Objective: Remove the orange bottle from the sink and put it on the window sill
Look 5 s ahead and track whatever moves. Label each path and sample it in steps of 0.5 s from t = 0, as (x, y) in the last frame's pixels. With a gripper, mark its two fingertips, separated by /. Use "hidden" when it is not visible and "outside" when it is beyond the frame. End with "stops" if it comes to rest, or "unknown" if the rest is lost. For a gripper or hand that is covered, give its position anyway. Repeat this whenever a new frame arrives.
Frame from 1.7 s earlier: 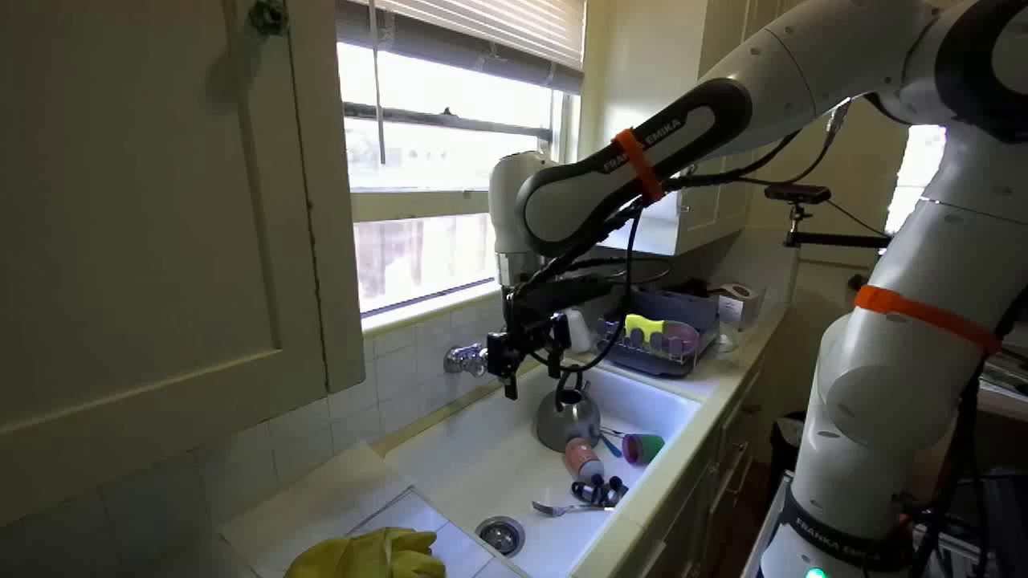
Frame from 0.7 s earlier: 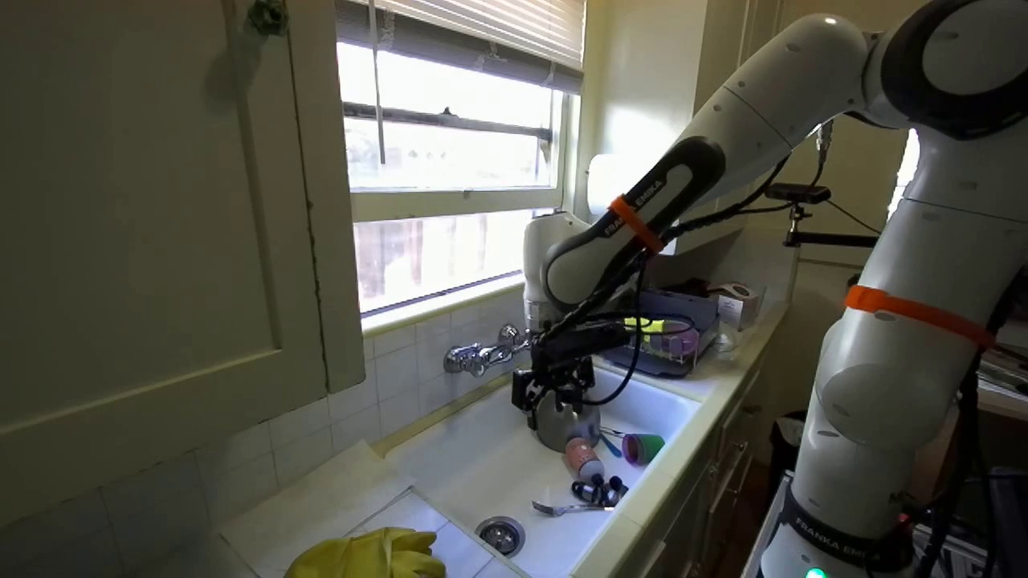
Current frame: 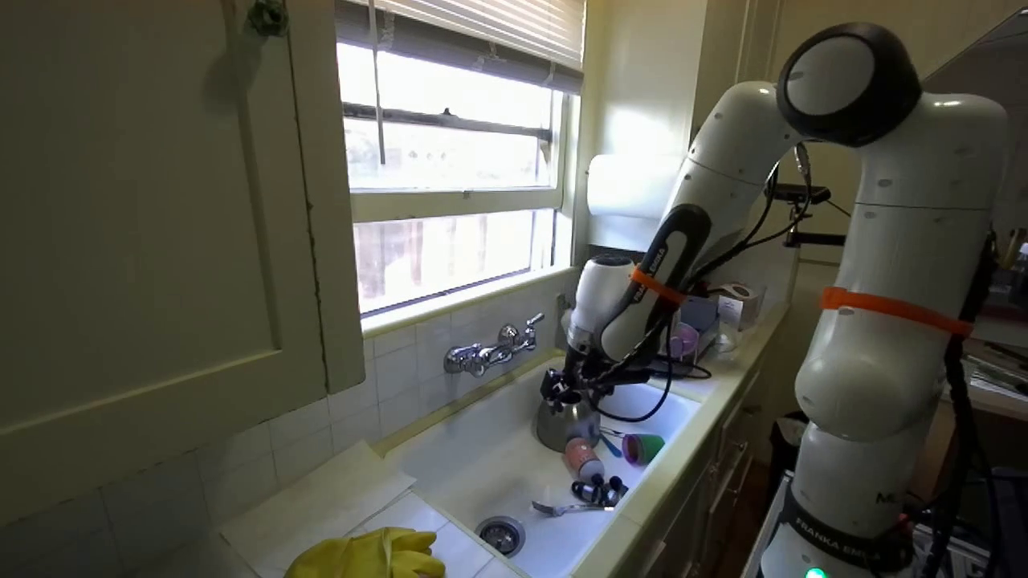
gripper: (590, 409)/(552, 413) (626, 419)/(589, 423) (632, 432)/(596, 438) (632, 460)/(597, 468) (631, 456)/(596, 464) (617, 439)/(583, 444) (618, 450)/(585, 456) (613, 454)/(581, 461) (609, 459)/(578, 467) (605, 457)/(574, 465) (601, 460)/(571, 469)

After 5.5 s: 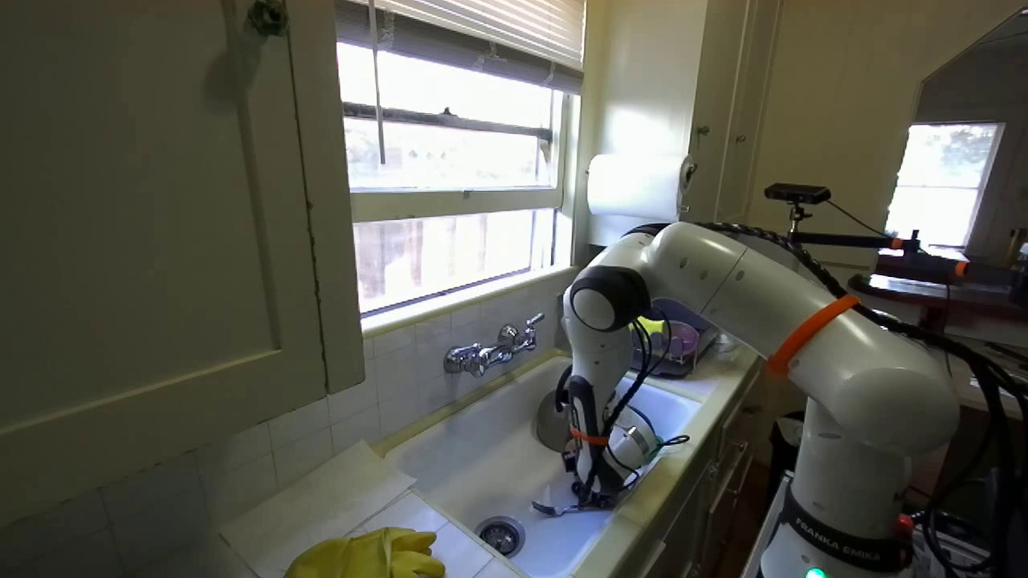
gripper: (597, 466)/(575, 473) (598, 457)/(575, 463) (602, 439)/(580, 446) (605, 402)/(584, 410) (610, 372)/(590, 383) (608, 370)/(589, 381) (613, 345)/(596, 359) (608, 310)/(595, 328) (594, 285)/(588, 306) (575, 268)/(576, 290) (570, 267)/(573, 290)

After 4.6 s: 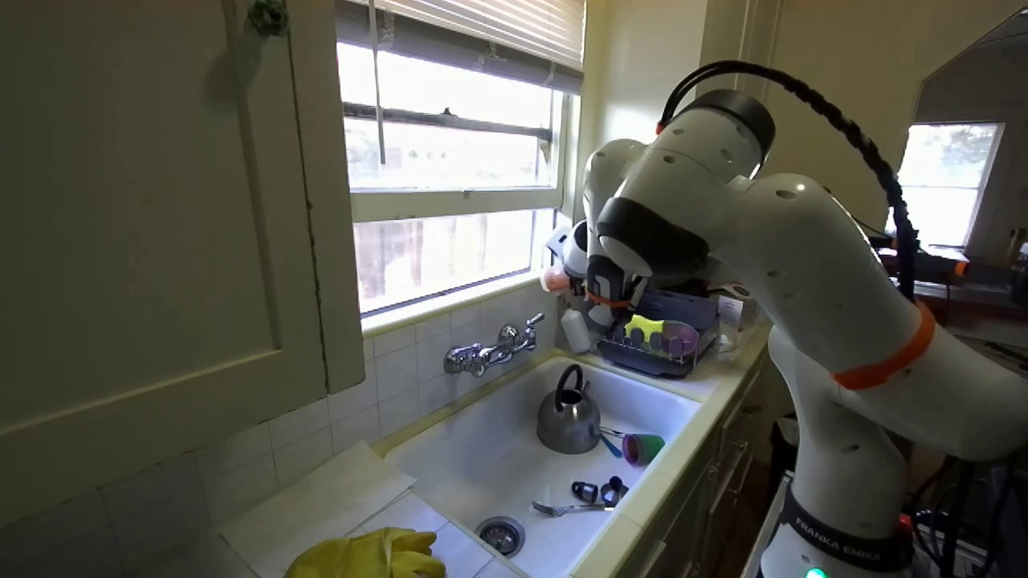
orange and white bottle: (559, 278) (557, 278) (542, 269) (526, 260) (512, 253) (509, 260) (498, 267) (493, 271) (486, 272) (476, 270) (472, 270)
gripper: (571, 267)/(573, 290) (569, 267)/(572, 290) (549, 252)/(554, 275) (526, 241)/(536, 262) (511, 239)/(525, 257) (504, 247)/(521, 261) (492, 253)/(510, 265) (488, 256)/(507, 268) (479, 260)/(498, 270) (468, 260)/(489, 268) (462, 261)/(483, 266)

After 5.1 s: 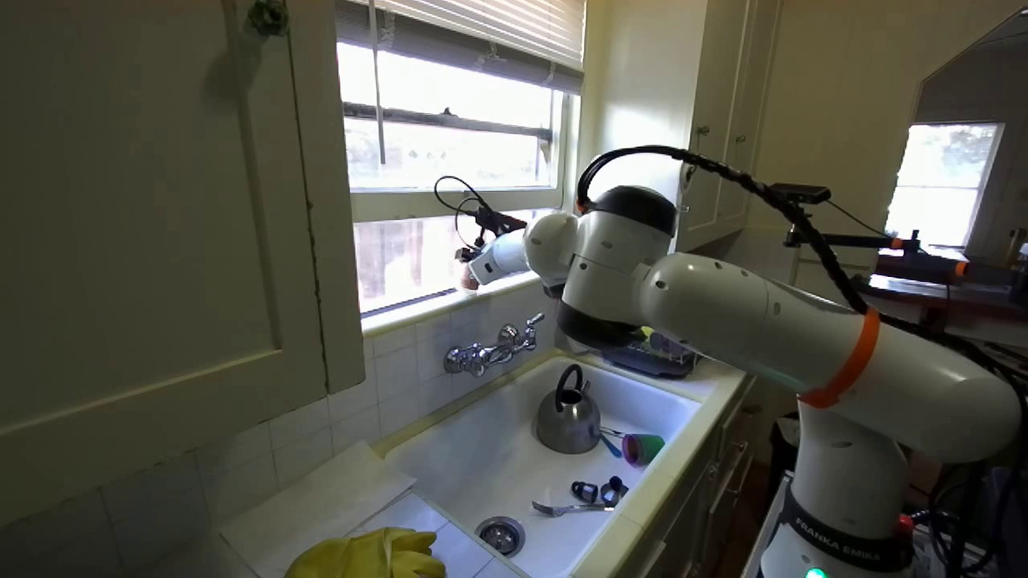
gripper: (461, 262)/(482, 266) (458, 264)/(479, 265) (455, 267)/(476, 265) (452, 268)/(473, 264) (446, 275)/(473, 268) (444, 266)/(472, 260) (447, 266)/(475, 260) (449, 260)/(478, 255) (462, 268)/(492, 265) (470, 265)/(501, 267) (485, 267)/(515, 276)

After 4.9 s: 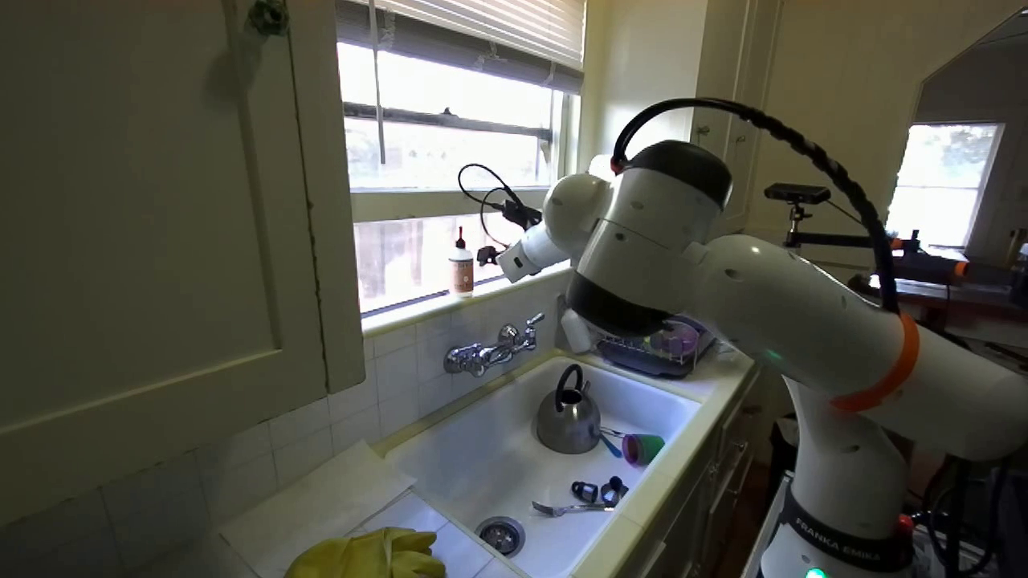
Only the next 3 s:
gripper: (482, 266)/(513, 274) (502, 269)/(531, 287) (520, 266)/(544, 292) (534, 268)/(550, 299) (546, 282)/(556, 312) (557, 284)/(559, 311) (559, 284)/(552, 306)

